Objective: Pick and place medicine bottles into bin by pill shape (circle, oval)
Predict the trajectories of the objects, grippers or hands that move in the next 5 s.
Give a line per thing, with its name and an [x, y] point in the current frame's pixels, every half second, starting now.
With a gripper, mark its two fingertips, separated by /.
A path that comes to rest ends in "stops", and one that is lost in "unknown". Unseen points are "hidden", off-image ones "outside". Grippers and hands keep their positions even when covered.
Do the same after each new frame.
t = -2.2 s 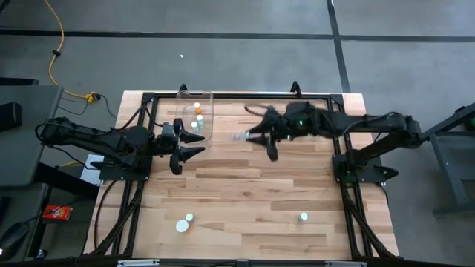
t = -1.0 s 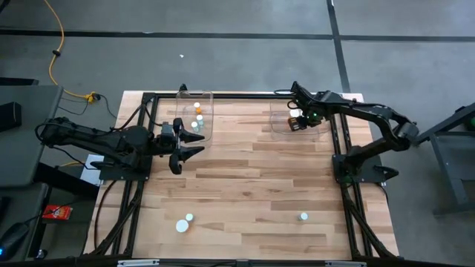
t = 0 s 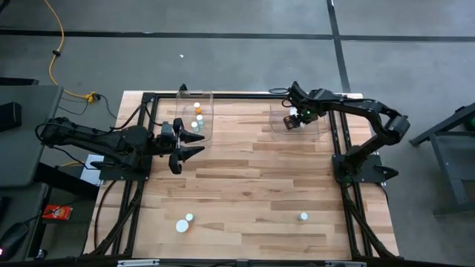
robot's left gripper: [205, 139]/[205, 148] [205, 138]/[205, 148] [204, 137]/[205, 146] [204, 137]/[205, 146] [205, 139]/[205, 148] [190, 196]/[188, 204] [175, 226]/[172, 236] [178, 220]/[175, 238] [182, 219]/[180, 238] [183, 218]/[182, 237] [183, 219]/[182, 234]
robot's right gripper: [295, 125]/[304, 122] [278, 121]/[285, 115] [276, 142]/[277, 132] [277, 148]/[276, 136] stops

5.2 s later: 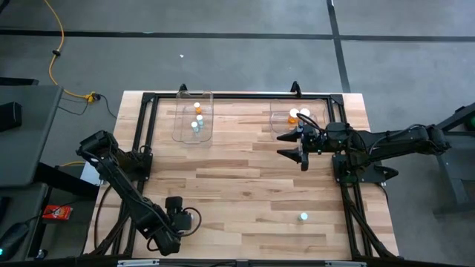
large orange pill bottle: hidden hidden [198, 184] [226, 148] [232, 148] [234, 147] [236, 146] [250, 138] [263, 132] [272, 128] [281, 118]
robot's left gripper: [183, 220]/[182, 232] [176, 222]/[174, 233] [201, 169]/[200, 180] [224, 142]/[225, 152] [229, 141]/[231, 150] [234, 139]/[235, 149] [234, 139]/[235, 149] [231, 136]/[232, 148] [217, 127]/[218, 140] [213, 133]/[211, 145] [213, 133]/[211, 146]
robot's right gripper: [276, 151]/[276, 139] [276, 151]/[276, 139] [274, 151]/[274, 140] [249, 159]/[251, 146] [236, 155]/[238, 142] [234, 156]/[237, 143] [235, 153]/[236, 145] [244, 147]/[246, 138] [260, 139]/[263, 132] [264, 139]/[265, 131] [264, 137]/[265, 130]

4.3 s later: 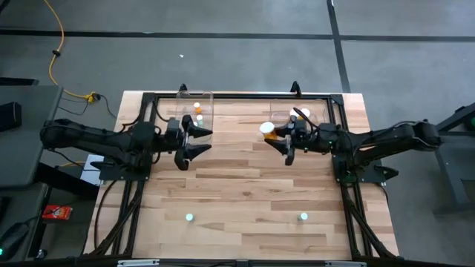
large orange pill bottle: [269, 132] [277, 122] [286, 112] [289, 109] [287, 113] [285, 117] [284, 122] stops
robot's right gripper: [264, 139]/[266, 131] [264, 139]/[265, 131] [276, 113]/[282, 108] [284, 121]/[290, 118] [284, 126]/[290, 122] [284, 125]/[291, 121] [282, 120]/[290, 115] [265, 128]/[269, 118] [255, 150]/[257, 137] stops

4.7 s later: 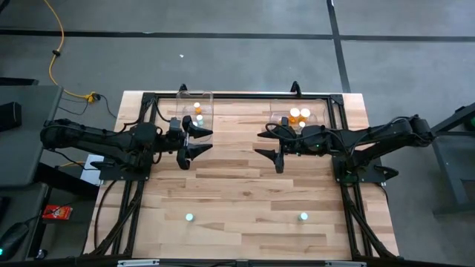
small clear bottle with teal pills: [303, 217] hidden hidden hidden hidden hidden hidden hidden [233, 153] [225, 155] [224, 153]
robot's left gripper: [213, 133]/[212, 145] [213, 134]/[213, 146] [213, 133]/[213, 145] [213, 133]/[213, 145] [213, 133]/[213, 145] [213, 132]/[214, 145] [213, 132]/[214, 144] [216, 140]/[215, 153] [221, 146]/[221, 159] [225, 150]/[225, 162] [226, 151]/[226, 160]
robot's right gripper: [255, 150]/[257, 136] [255, 150]/[257, 136] [280, 183]/[284, 171] [303, 215]/[312, 206] [300, 220]/[310, 211] [300, 219]/[309, 213] [302, 216]/[305, 213] [270, 176]/[272, 172] [237, 154]/[237, 149] [231, 157]/[231, 151] [231, 155]/[231, 150]

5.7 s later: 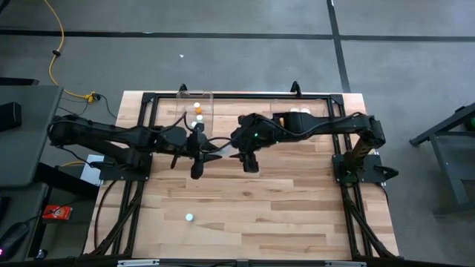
small clear bottle with teal pills: [221, 151] [209, 144] [196, 136] [194, 131] [191, 126] [194, 125] [200, 129] [201, 132] stops
robot's left gripper: [222, 152]/[222, 157] [198, 137]/[199, 142] [201, 136]/[201, 140] [200, 135]/[200, 139] [195, 114]/[197, 118] [194, 127]/[196, 130] [195, 132]/[197, 135] [195, 131]/[198, 136] [200, 117]/[205, 123] [198, 119]/[198, 128] [198, 125]/[198, 135]
robot's right gripper: [231, 156]/[230, 144] [255, 143]/[256, 130] [260, 146]/[261, 135] stops

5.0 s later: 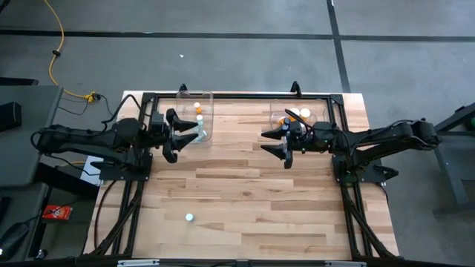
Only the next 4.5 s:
small clear bottle with white cap: [190, 218] [190, 218] [190, 218] hidden hidden hidden hidden [204, 179] [219, 153] [226, 144]
robot's left gripper: [198, 125]/[198, 135] [198, 125]/[198, 135] [203, 161]/[202, 172] [192, 206]/[188, 217] [192, 214]/[188, 224] [191, 214]/[188, 224] [191, 216]/[189, 221] [200, 190]/[198, 196] [216, 146]/[217, 152] [223, 140]/[224, 146]

